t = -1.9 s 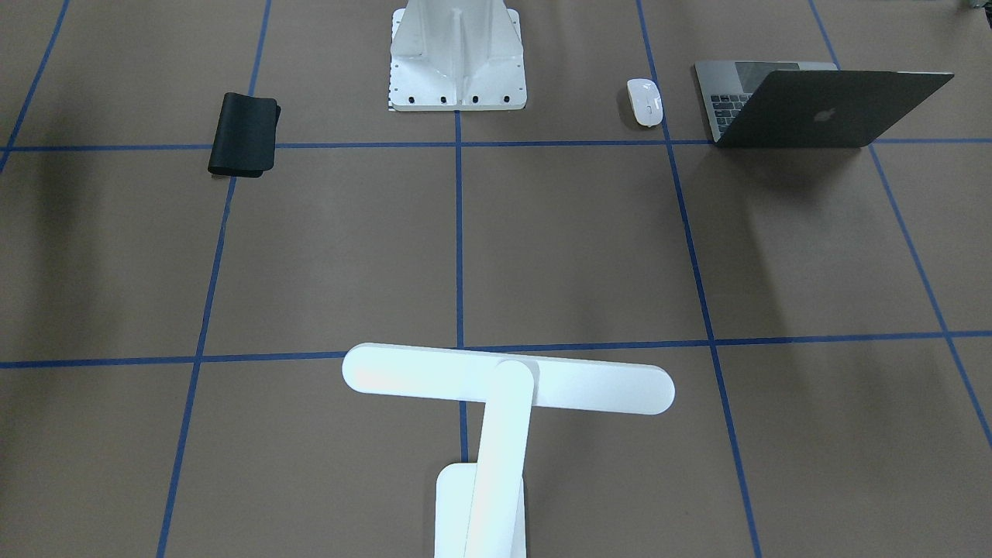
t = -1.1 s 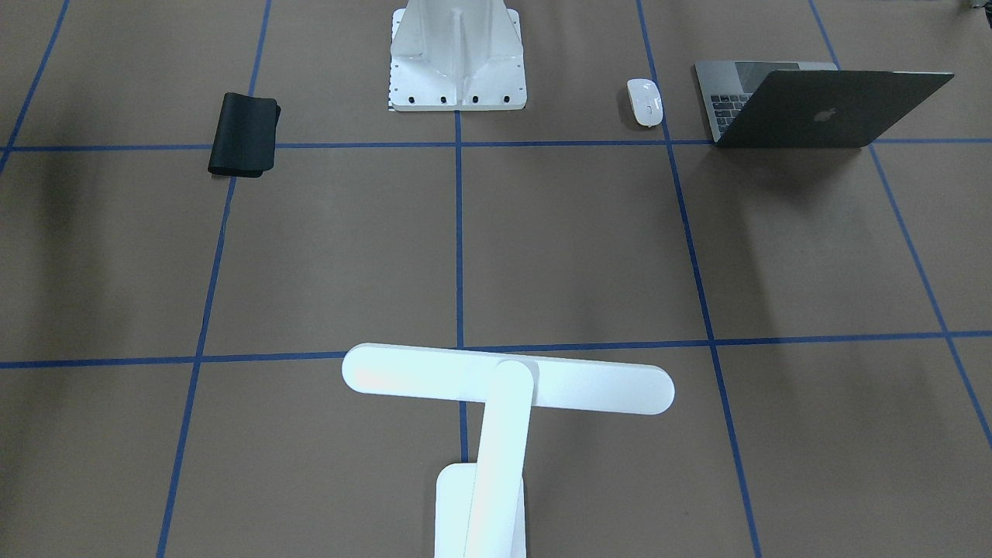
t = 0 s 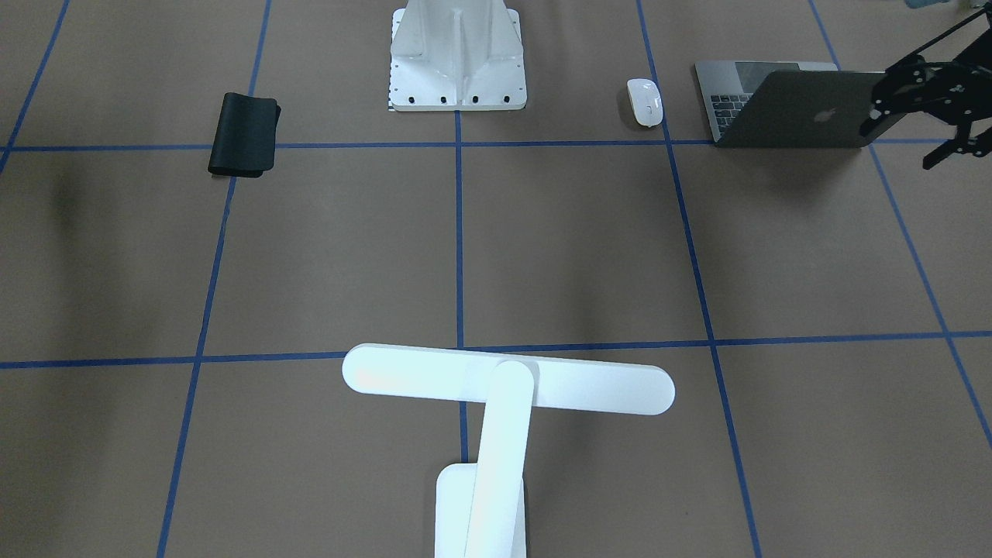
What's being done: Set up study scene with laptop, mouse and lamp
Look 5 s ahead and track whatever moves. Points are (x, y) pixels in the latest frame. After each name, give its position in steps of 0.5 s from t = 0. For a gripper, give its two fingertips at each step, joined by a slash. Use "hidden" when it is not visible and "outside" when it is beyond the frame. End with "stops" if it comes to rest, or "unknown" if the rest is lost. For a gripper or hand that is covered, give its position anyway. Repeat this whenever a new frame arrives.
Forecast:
robot's left gripper: (885, 157)/(830, 125) (793, 132)/(750, 92) (742, 116)/(707, 71) (732, 113)/(705, 66) (754, 102)/(727, 56) (770, 95)/(742, 50) (772, 86)/(745, 40) (782, 94)/(758, 47) (790, 101)/(767, 54) (796, 110)/(777, 66) (796, 117)/(782, 76)

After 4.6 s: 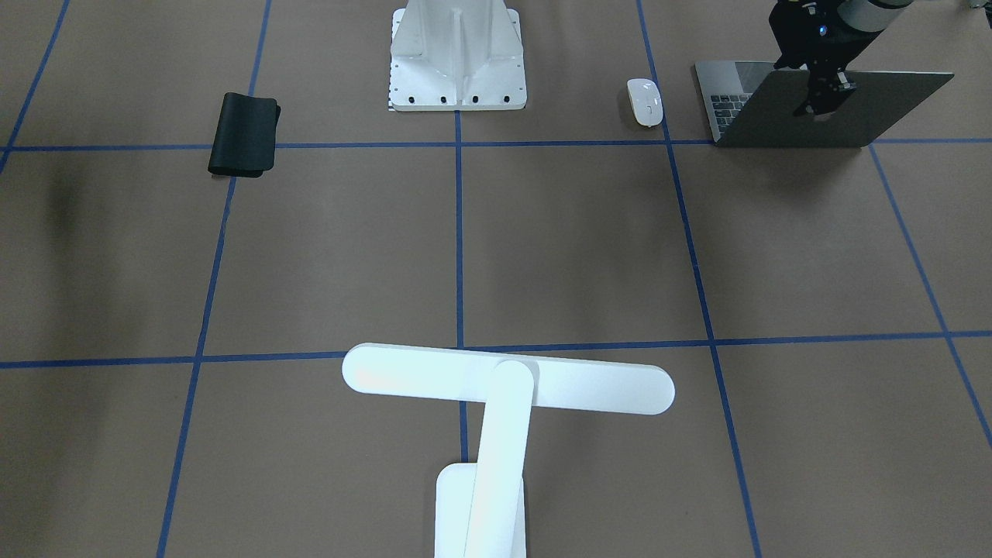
grey laptop: (809, 104) (809, 104) (809, 104) (808, 104) (806, 104) (801, 106) (794, 112) (796, 118) (801, 141) (806, 165) (793, 192)
robot's left gripper: (797, 113)/(780, 70) (796, 117)/(782, 76) (794, 114)/(782, 78) (788, 101)/(785, 91) (786, 98)/(785, 95) (779, 104)/(778, 102) (776, 106)/(775, 103) (780, 110)/(780, 107) (793, 116)/(792, 114) (782, 141)/(781, 139) (761, 166)/(760, 163)

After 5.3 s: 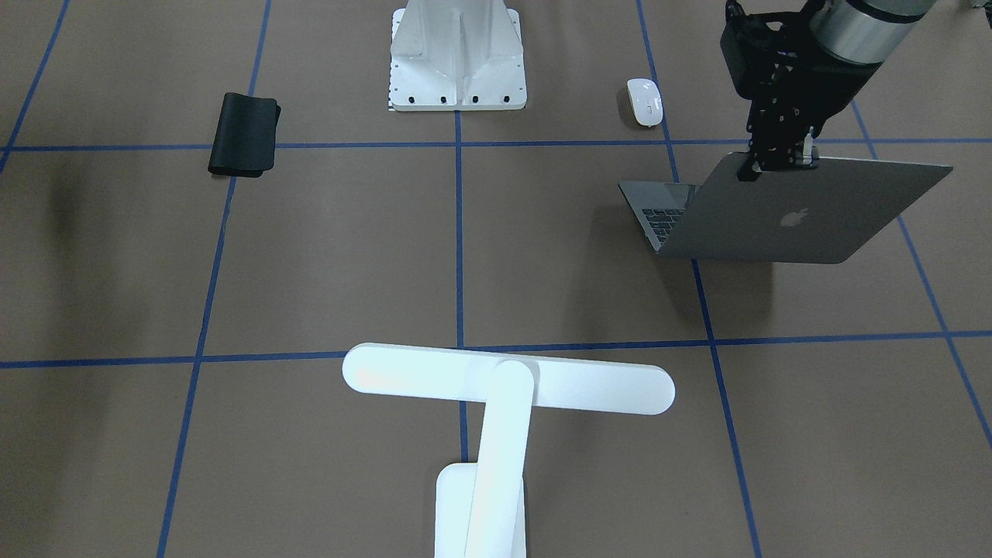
grey laptop: (784, 209) (745, 242) (700, 238) (654, 230) (641, 240) (640, 256) (639, 273) (629, 279) (620, 286) (615, 288) (605, 289)
robot's left gripper: (743, 179)/(742, 176) (690, 209)/(690, 206) (620, 207)/(620, 204) (584, 199)/(583, 196) (588, 217)/(587, 214) (581, 243)/(581, 240) (575, 248)/(575, 245) (574, 257)/(574, 255) (559, 262)/(558, 260) (555, 265)/(555, 262) (538, 265)/(538, 262)

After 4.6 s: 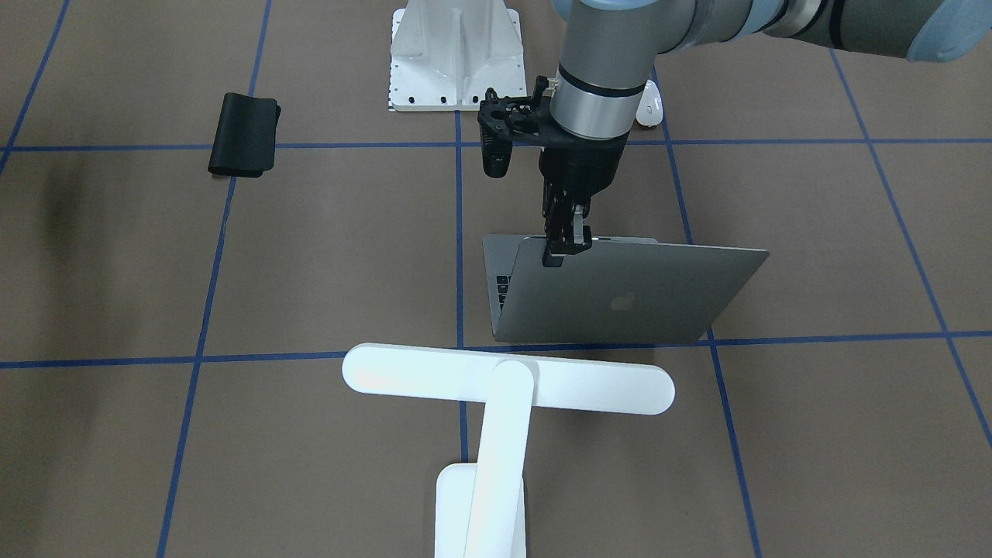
grey laptop: (614, 288) (602, 289) (591, 290) stops
robot's left gripper: (551, 264)/(551, 261) (536, 266)/(536, 264) (535, 267)/(534, 264) (538, 275)/(532, 254) (546, 272)/(539, 247) (591, 257)/(579, 227) (683, 236)/(652, 191) (824, 233)/(772, 189) (883, 231)/(825, 192) (902, 223)/(844, 187) (906, 221)/(848, 186)
robot's right gripper: outside outside outside outside outside (10, 250)/outside (90, 201)/(32, 225) (169, 170)/(117, 188) (177, 152)/(132, 163) (214, 147)/(172, 156) (228, 139)/(190, 147)

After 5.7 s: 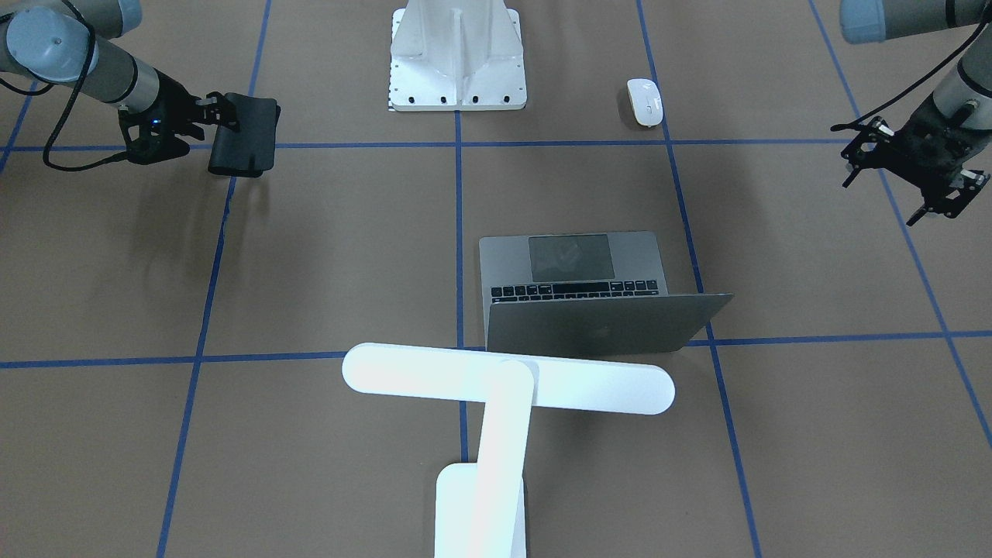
black mouse pad: (245, 135) (245, 135) (245, 135) (245, 135) (245, 135) (245, 136) (245, 136) (243, 139) (240, 143) (237, 147) (259, 176)
robot's right gripper: (233, 129)/(201, 136) (230, 133)/(197, 139) (225, 135)/(208, 139) (224, 135)/(208, 139) (223, 135)/(206, 139) (223, 136)/(207, 139) (223, 135)/(211, 137) (220, 135)/(214, 136) (214, 139)/(213, 139) (215, 137)/(214, 137) (226, 156)/(225, 156)

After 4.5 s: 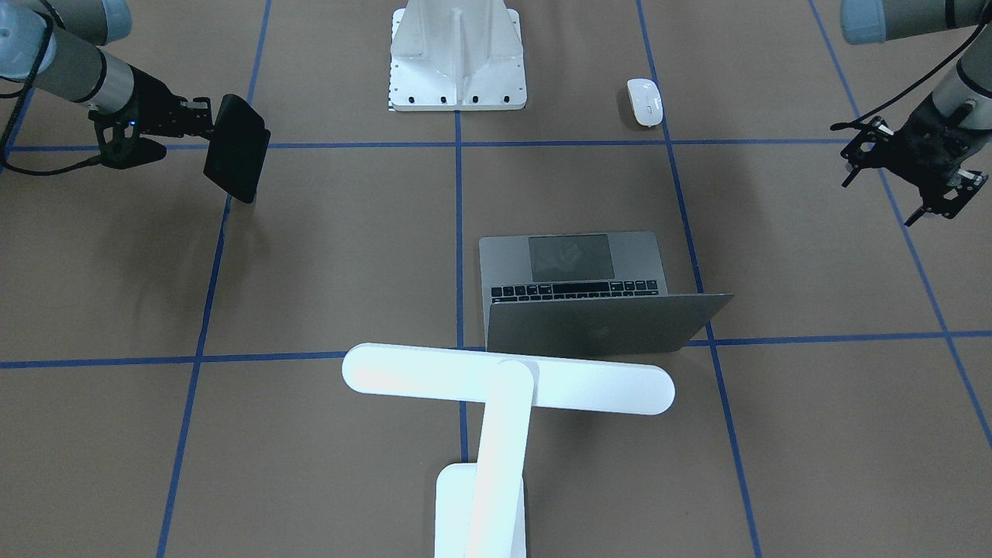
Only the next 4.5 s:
black mouse pad: (237, 147) (259, 176) (282, 204) (310, 230) (363, 274) (379, 284) (392, 291) (391, 312) (389, 321) (389, 321)
robot's left gripper: (905, 221)/(848, 185) (904, 219)/(848, 182) (921, 216)/(862, 180) (937, 219)/(875, 186) (947, 224)/(886, 193) (948, 229)/(888, 198) (949, 229)/(888, 198) (948, 230)/(887, 199) (940, 229)/(877, 201) (870, 201)/(815, 182)
robot's right gripper: (215, 137)/(214, 137) (226, 155)/(225, 156) (267, 183)/(266, 183) (301, 206)/(299, 207) (359, 248)/(357, 248) (384, 264)/(383, 264) (386, 262)/(383, 263) (400, 253)/(355, 266) (366, 230)/(301, 253) (322, 221)/(253, 245)

